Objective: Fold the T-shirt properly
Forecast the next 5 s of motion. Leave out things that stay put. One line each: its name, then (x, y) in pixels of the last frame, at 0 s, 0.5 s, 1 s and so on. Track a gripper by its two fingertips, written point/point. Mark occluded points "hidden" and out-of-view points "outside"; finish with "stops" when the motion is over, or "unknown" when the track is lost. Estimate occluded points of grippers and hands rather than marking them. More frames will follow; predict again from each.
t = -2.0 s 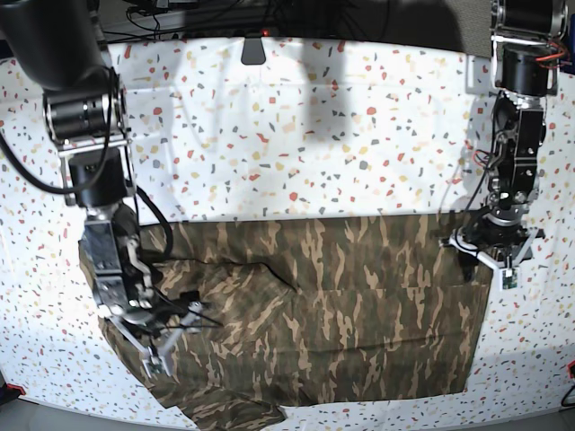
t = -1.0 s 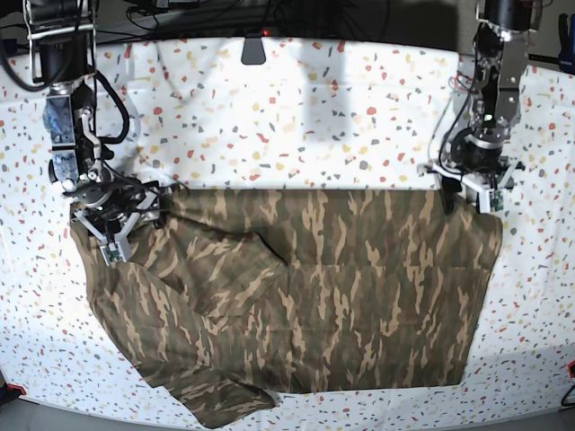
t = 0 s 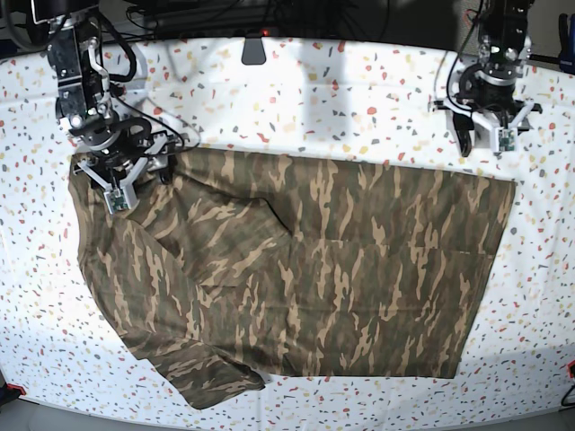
camouflage T-shirt: (282, 267) (282, 267) (281, 264) (281, 259) (277, 240) (271, 217) (269, 208) stops
robot's left gripper: (483, 145)/(456, 143) (486, 236)/(458, 235) (473, 206)/(447, 205) (482, 170)/(456, 166) (480, 138)/(454, 133) (467, 85)/(439, 77) (465, 83)/(438, 75) (466, 116)/(439, 109) (462, 134)/(431, 122) (494, 221)/(457, 210) (489, 228)/(455, 220)
robot's right gripper: (178, 158)/(149, 171) (176, 159)/(148, 172) (178, 161)/(149, 175) (176, 155)/(147, 169) (170, 135)/(141, 149) (137, 121)/(107, 133) (136, 126)/(106, 140) (138, 151)/(106, 164) (144, 176)/(110, 191) (148, 212)/(112, 226) (165, 209)/(131, 224)

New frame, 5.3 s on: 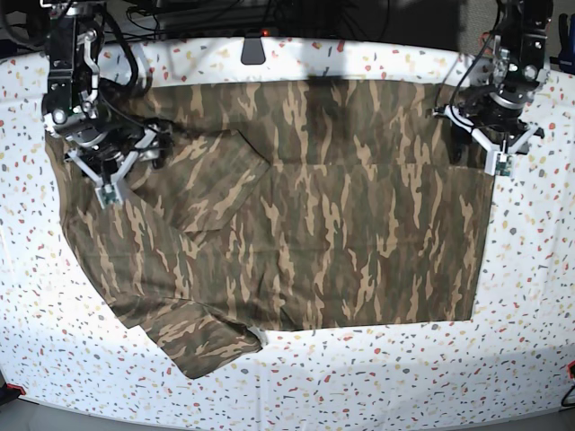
robot's left gripper: (483, 168)/(454, 164) (465, 131)/(437, 126) (464, 110)/(436, 105) (464, 116)/(436, 110) (464, 116)/(436, 111) (464, 116)/(436, 110) (464, 116)/(436, 110) (464, 116)/(436, 110) (463, 116)/(435, 110) (463, 116)/(435, 110) (464, 107)/(437, 102)
robot's right gripper: (164, 175)/(134, 186) (163, 153)/(134, 162) (131, 129)/(101, 136) (112, 183)/(81, 185) (168, 206)/(139, 220) (169, 212)/(163, 214) (133, 247)/(132, 247) (135, 244)/(134, 244) (130, 241)/(111, 249) (146, 161)/(125, 171) (149, 135)/(131, 140)

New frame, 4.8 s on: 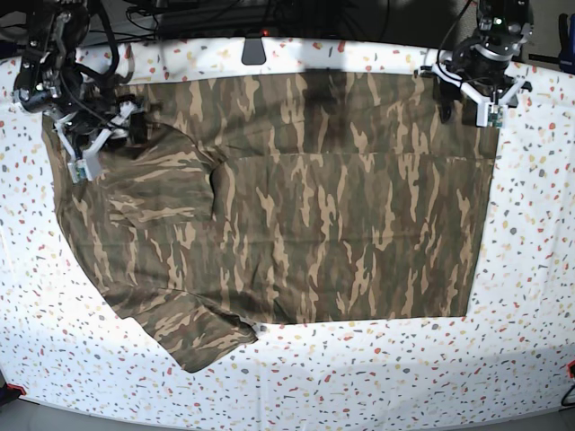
camouflage T-shirt: (267, 201) (266, 193) (265, 184) (266, 177) stops
robot's left gripper: (463, 115)/(435, 110) (464, 99)/(437, 94) (465, 82)/(437, 77) (466, 79)/(438, 71) (475, 106)/(446, 99) (482, 95)/(452, 88) (507, 140)/(475, 134) (509, 213)/(474, 210) (528, 335)/(490, 339) outside outside
robot's right gripper: (149, 140)/(130, 147) (152, 110)/(133, 117) (152, 89)/(133, 98) (153, 88)/(134, 98) (156, 89)/(138, 99) (156, 89)/(138, 99) (160, 99)/(141, 108) (152, 204)/(131, 215) (146, 311)/(123, 323) (145, 318)/(122, 329) (146, 307)/(123, 318)

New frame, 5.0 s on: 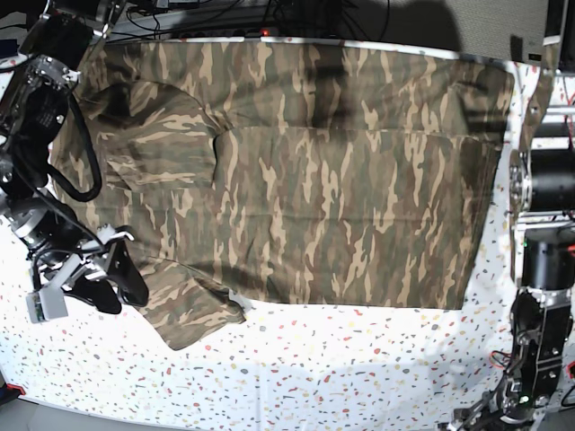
robot's left gripper: outside (483, 333)/(459, 338) (460, 294)/(437, 299) (434, 298)/(433, 299) (435, 299)/(433, 299) (434, 300)/(433, 300) (433, 298)/(432, 298) (434, 297)/(433, 297) (433, 296)/(432, 296) (432, 308)/(431, 308) (474, 282)/(473, 282)
robot's right gripper: (146, 307)/(123, 318) (157, 304)/(135, 315) (162, 301)/(139, 313) (162, 300)/(140, 311) (137, 302)/(114, 309) (145, 347)/(117, 349) (135, 334)/(111, 332) (130, 284)/(109, 284) (123, 276)/(123, 276) (110, 299)/(110, 299) (108, 305)/(107, 305)

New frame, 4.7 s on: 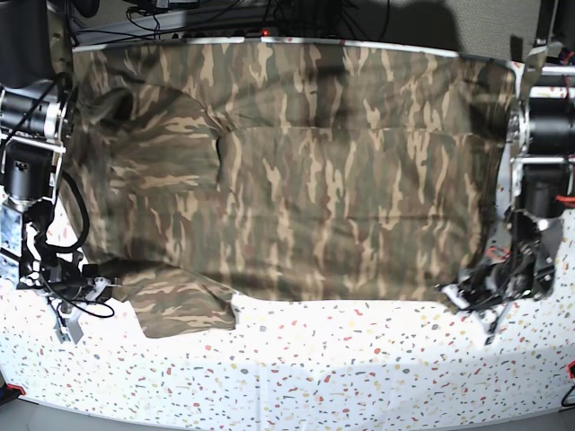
camouflage T-shirt: (274, 175) (279, 168) (279, 158) (277, 146) (274, 128) (274, 123) stops
robot's left gripper: (453, 298)/(452, 298) (473, 280)/(472, 280) (475, 249)/(474, 248) (490, 214)/(489, 214) (496, 167)/(494, 167) (495, 145)/(494, 144) (498, 143)/(496, 143) (513, 146)/(492, 136) (520, 162)/(498, 152) (474, 152)/(451, 146) (475, 152)/(452, 146)
robot's right gripper: (111, 303)/(111, 303) (112, 290)/(112, 290) (116, 261)/(115, 261) (101, 235)/(100, 235) (86, 210)/(86, 210) (73, 204)/(72, 204) (72, 175)/(72, 176) (83, 178)/(83, 179) (113, 235)/(90, 247) (154, 266)/(135, 268) (183, 243)/(165, 245)

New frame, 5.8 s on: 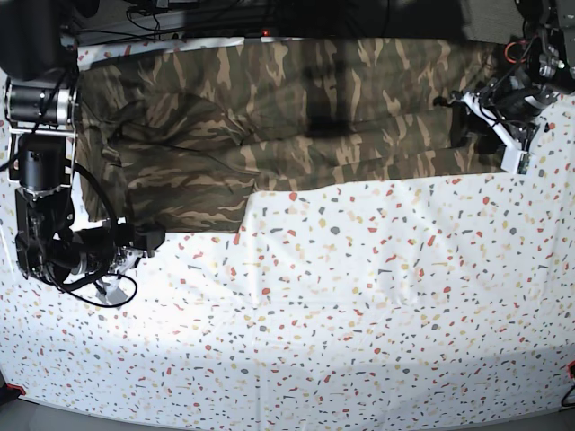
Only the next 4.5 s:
robot's left gripper: (475, 152)/(452, 146) (478, 162)/(455, 156) (478, 168)/(455, 163) (478, 169)/(455, 163) (478, 169)/(455, 163) (495, 141)/(471, 133) (499, 101)/(474, 87) (492, 155)/(465, 140) (466, 139)/(440, 131) (459, 130)/(437, 126)
robot's right gripper: (163, 247)/(163, 247) (164, 248)/(163, 248) (206, 196)/(206, 196) (168, 96)/(167, 97) (101, 59)/(100, 59) (99, 50)/(99, 50) (99, 50)/(99, 50) (108, 110)/(108, 110) (110, 146)/(94, 153) (185, 145)/(172, 152)

